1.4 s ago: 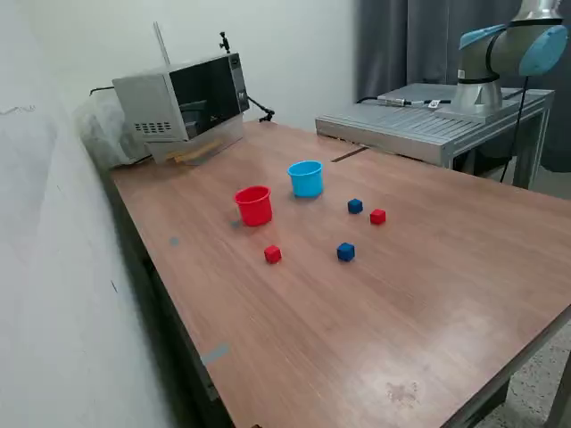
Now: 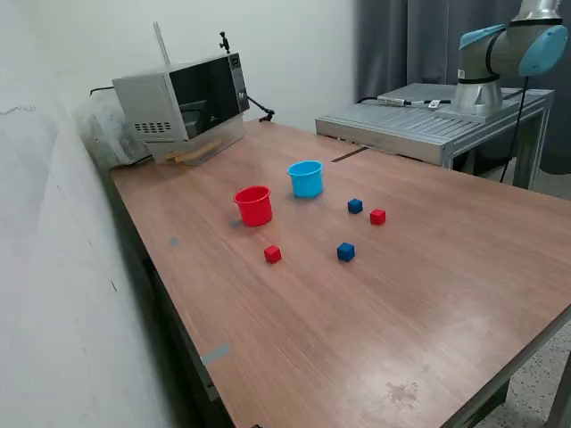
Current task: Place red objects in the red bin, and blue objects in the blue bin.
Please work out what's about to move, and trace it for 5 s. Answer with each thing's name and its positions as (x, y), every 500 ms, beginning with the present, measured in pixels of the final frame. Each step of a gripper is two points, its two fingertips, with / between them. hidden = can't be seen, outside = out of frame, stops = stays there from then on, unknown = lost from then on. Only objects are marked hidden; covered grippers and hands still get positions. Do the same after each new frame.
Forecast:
gripper: outside outside outside outside (392, 8)/(428, 1) (374, 54)/(408, 52) (363, 108)/(396, 110) (357, 148)/(388, 153) (355, 175)/(384, 182) (351, 188)/(378, 197) (345, 196)/(370, 205)

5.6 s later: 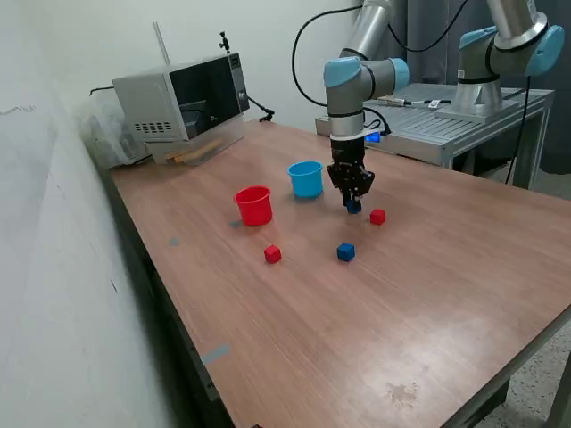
blue cube: (354, 206) (342, 183) (308, 150) (297, 145) (302, 174) hidden hidden hidden hidden hidden hidden
gripper: (353, 206)/(353, 206) (340, 183)/(340, 183) (306, 150)/(306, 150) (295, 145)/(295, 145) (295, 146)/(295, 146) (288, 135)/(301, 142) (316, 106)/(343, 110) (376, 64)/(424, 62) (379, 137)/(432, 139) (353, 200)/(396, 209) (347, 218)/(388, 228)

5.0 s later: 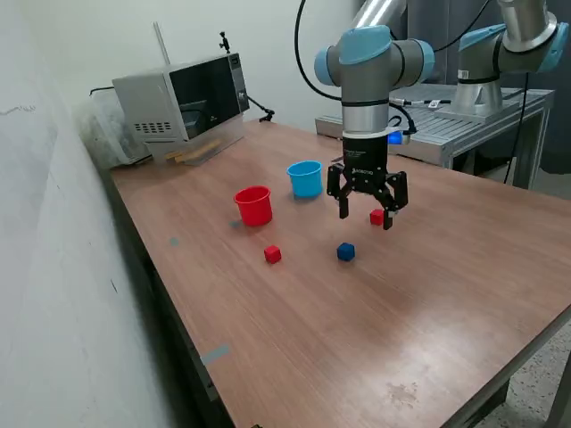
blue cube: (345, 251) (345, 251) (345, 251) (345, 251) (344, 250) (351, 251) (354, 252) (360, 255) stops
gripper: (347, 218)/(388, 228) (344, 231)/(383, 242) (328, 236)/(363, 249) (320, 236)/(353, 248) (342, 248)/(342, 248) (347, 250)/(347, 250) (345, 249)/(345, 249) (325, 236)/(359, 248) (324, 228)/(359, 240) (342, 223)/(380, 234) (362, 230)/(406, 237)

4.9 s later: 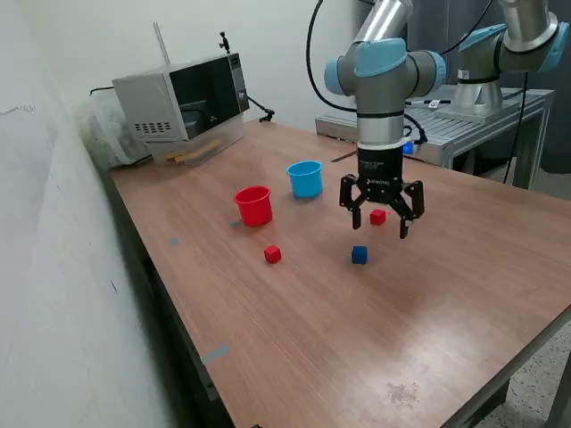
blue cube: (360, 255) (360, 255) (360, 255) (360, 255) (360, 255) (360, 255) (360, 255) (360, 255) (357, 254) (347, 244) (320, 197)
gripper: (360, 228)/(403, 237) (363, 234)/(409, 236) (355, 240)/(400, 239) (349, 244)/(394, 244) (346, 244)/(391, 245) (345, 244)/(390, 245) (344, 245)/(389, 246) (341, 248)/(386, 249) (360, 255)/(360, 255) (353, 253)/(353, 253) (324, 203)/(324, 203)

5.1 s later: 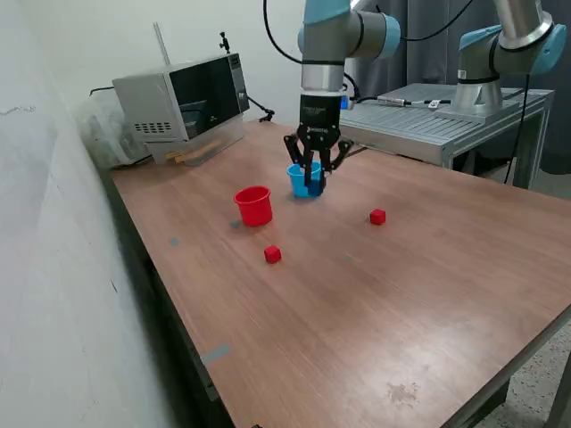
blue cube: (315, 187) (298, 143) (308, 143) (309, 142) (306, 147) hidden hidden hidden hidden hidden hidden
gripper: (316, 187)/(316, 187) (297, 142)/(297, 142) (308, 143)/(308, 143) (308, 142)/(308, 142) (305, 140)/(305, 140) (294, 132)/(317, 138) (313, 99)/(340, 104) (371, 81)/(410, 83) (380, 125)/(419, 128) (376, 169)/(413, 175) (371, 189)/(406, 197)

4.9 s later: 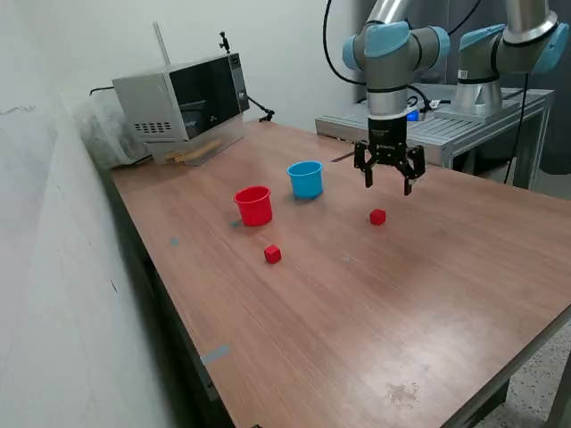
red cube: (377, 217) (377, 217) (377, 217) (377, 217) (377, 217) (377, 217) (377, 217) (378, 217) (370, 203) (343, 166) (290, 147)
gripper: (372, 186)/(408, 193) (366, 199)/(401, 206) (361, 201)/(396, 209) (361, 201)/(395, 209) (368, 203)/(402, 210) (368, 204)/(402, 211) (368, 207)/(402, 215) (383, 217)/(383, 217) (380, 212)/(380, 212) (351, 167)/(351, 167) (287, 142)/(287, 142)

